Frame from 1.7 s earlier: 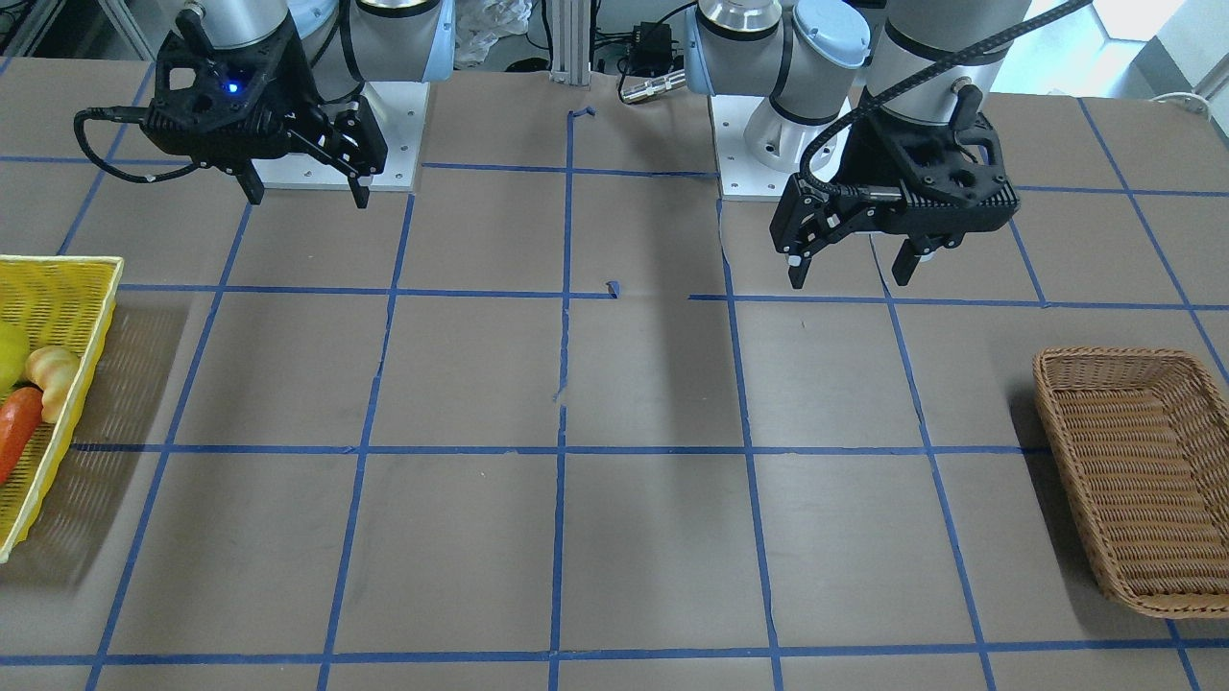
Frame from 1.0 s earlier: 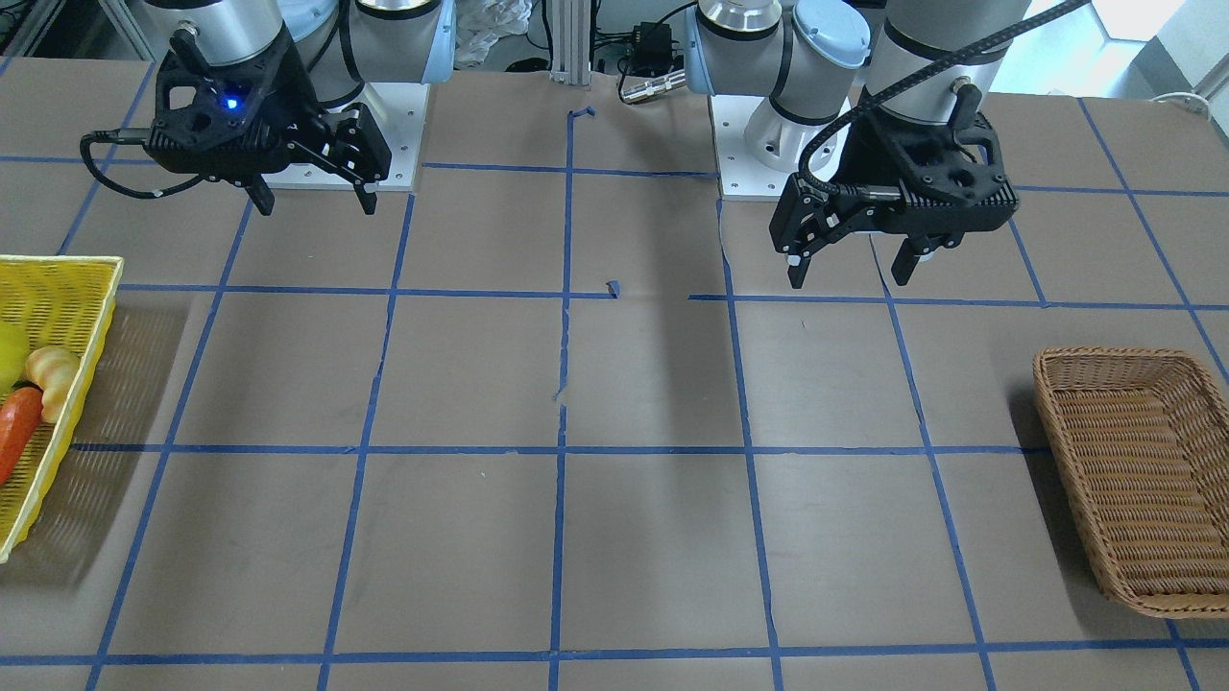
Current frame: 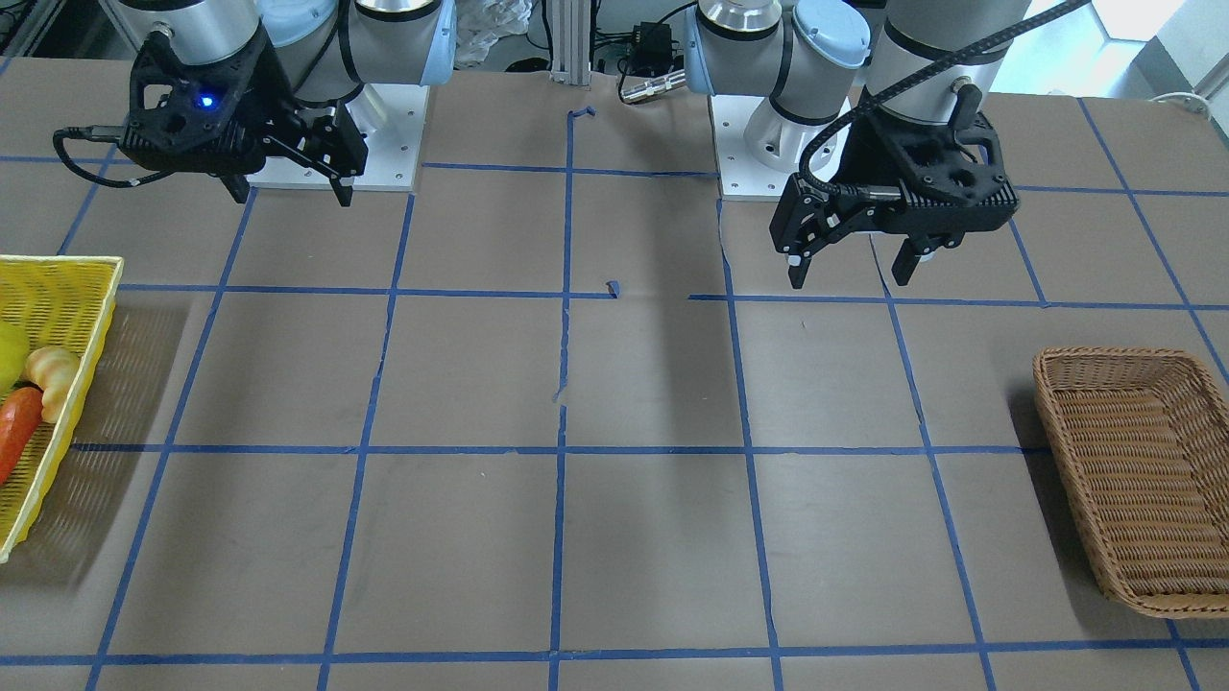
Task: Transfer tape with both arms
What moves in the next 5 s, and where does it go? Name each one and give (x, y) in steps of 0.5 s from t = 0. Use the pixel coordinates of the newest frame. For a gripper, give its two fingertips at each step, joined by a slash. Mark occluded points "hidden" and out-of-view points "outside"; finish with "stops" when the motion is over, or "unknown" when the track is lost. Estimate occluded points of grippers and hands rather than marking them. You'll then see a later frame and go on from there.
robot's right gripper: (344, 201)/(249, 198) (345, 198)/(250, 196) (345, 200)/(251, 196) (346, 197)/(253, 193) (347, 196)/(254, 192) (340, 199)/(246, 195) (186, 226)/(90, 227) outside outside (0, 348)/outside (13, 355)/outside

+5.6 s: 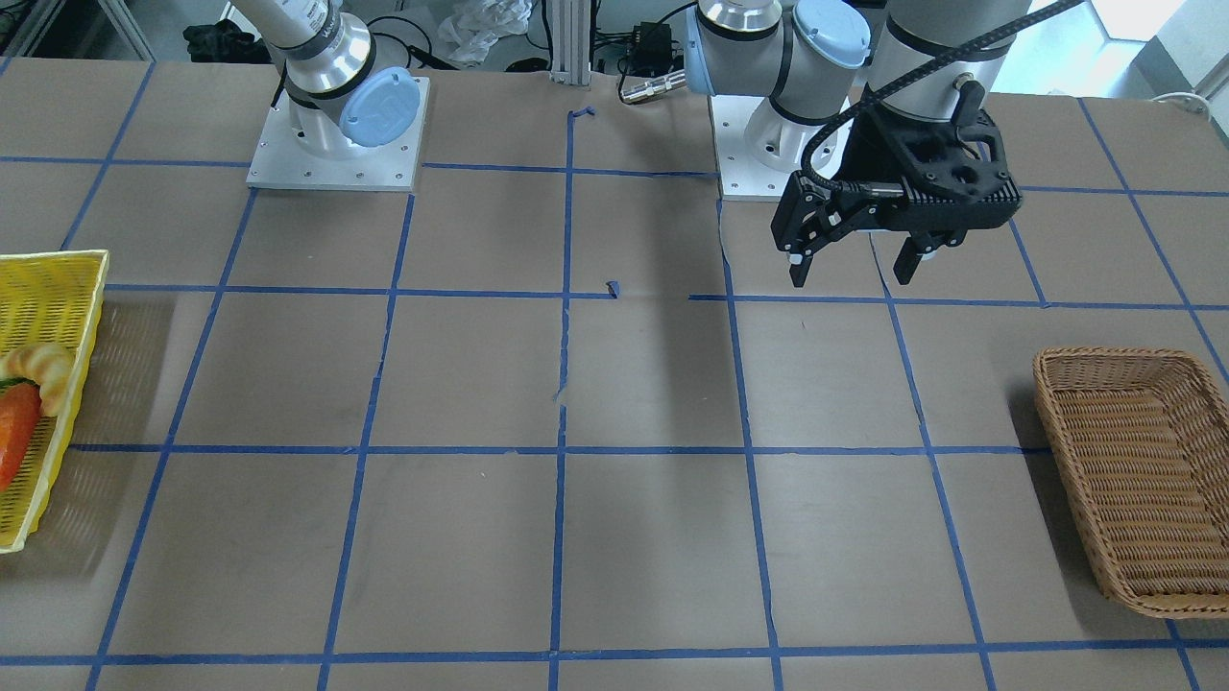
yellow tape roll: hidden hidden (242, 380) (343, 400) (469, 426) (558, 444) (566, 445) stops
robot's left gripper: (894, 277)/(799, 281) (894, 277)/(800, 281) (894, 278)/(800, 281) (894, 278)/(800, 281) (895, 278)/(800, 281) (895, 278)/(800, 281) (895, 277)/(801, 281) (895, 278)/(801, 281) (885, 283)/(792, 286) (827, 327)/(737, 325) (711, 414)/(628, 413)
robot's right gripper: outside (10, 309)/outside (244, 352)/(224, 353) (448, 404)/(429, 403) (570, 431)/(553, 429) (610, 442)/(594, 440) (619, 426)/(559, 420) (476, 369)/(391, 367) (323, 257)/(223, 261) (300, 219)/(202, 222) (306, 225)/(205, 228)

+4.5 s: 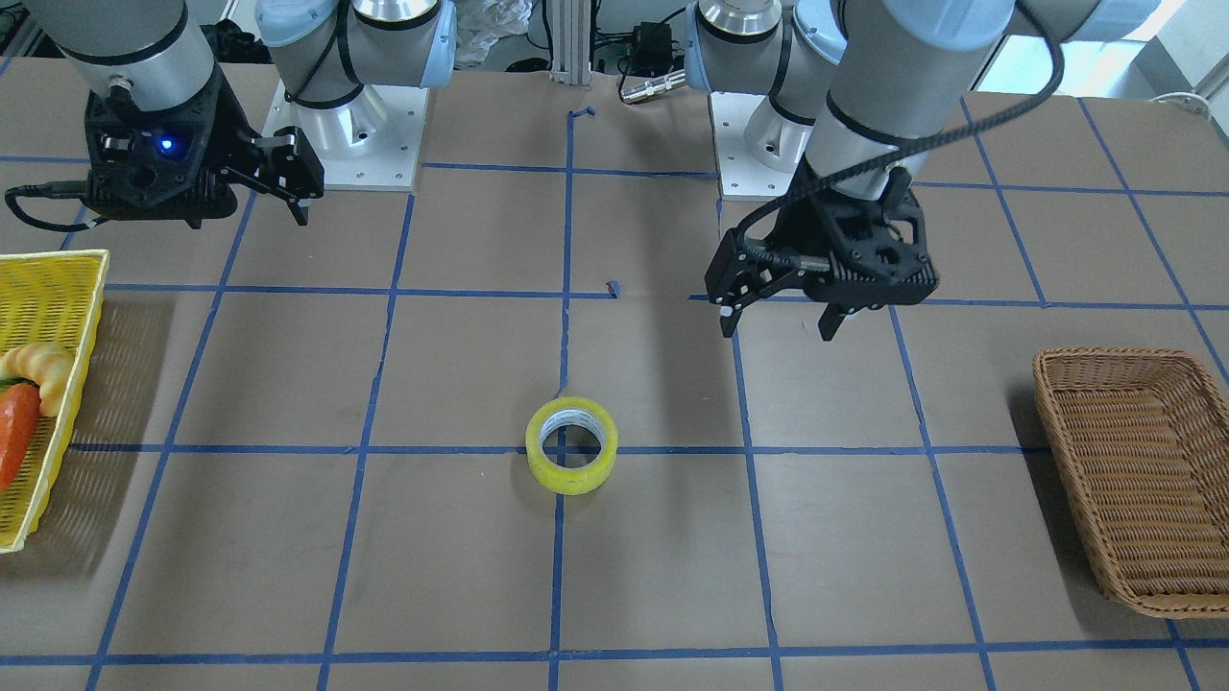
yellow tape roll: (570, 445) (570, 445) (570, 445) (576, 450) (587, 459) (598, 468) (693, 470) (877, 466) (1060, 461) (1154, 464) (1145, 474)
robot's left gripper: (816, 334)/(727, 331) (703, 421)/(621, 419) (660, 458)/(588, 457) (641, 456)/(573, 454) (626, 460)/(578, 454) (628, 462)/(612, 460) (736, 471)/(718, 469) (1039, 468)/(1020, 464) (1207, 459)/(1188, 453) (1202, 483)/(1184, 477) outside/(1184, 479)
robot's right gripper: (300, 219)/(202, 223) (308, 225)/(207, 229) (329, 231)/(233, 231) (332, 237)/(239, 229) (334, 238)/(242, 230) (334, 239)/(243, 231) (330, 241)/(237, 232) (329, 242)/(236, 233) stops

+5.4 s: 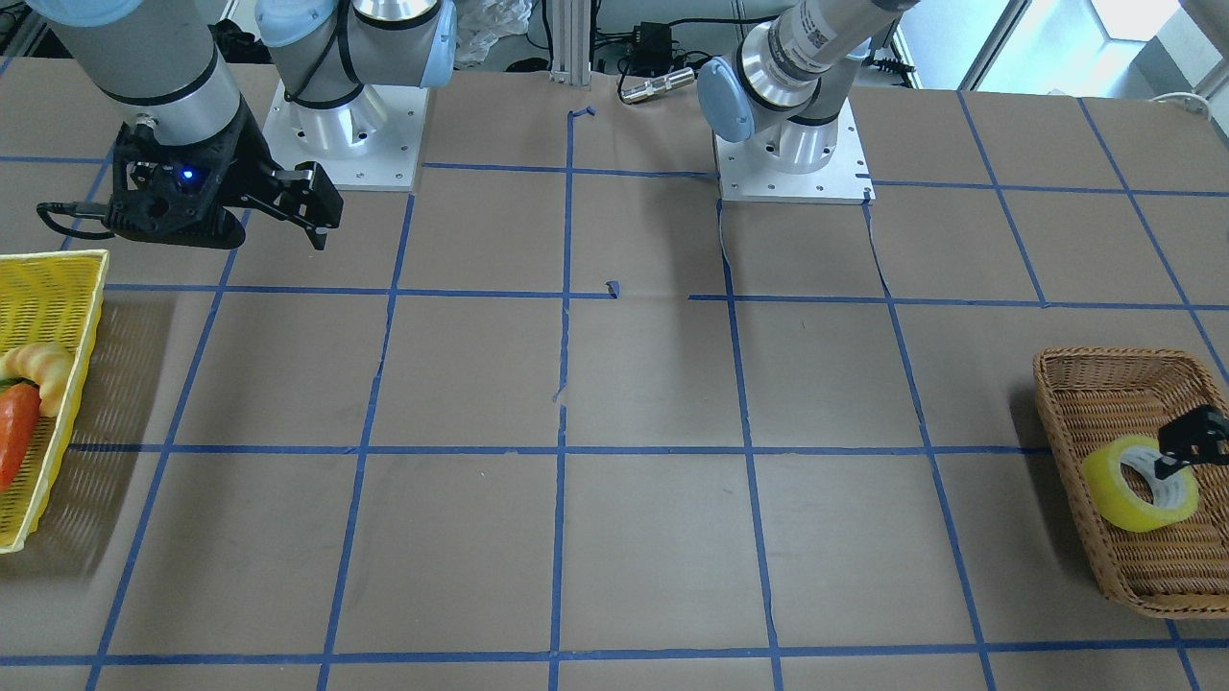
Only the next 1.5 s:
robot's left gripper: outside/(1160, 470) (1077, 384)/(983, 371) (889, 270)/(794, 263) (889, 242)/(796, 240)

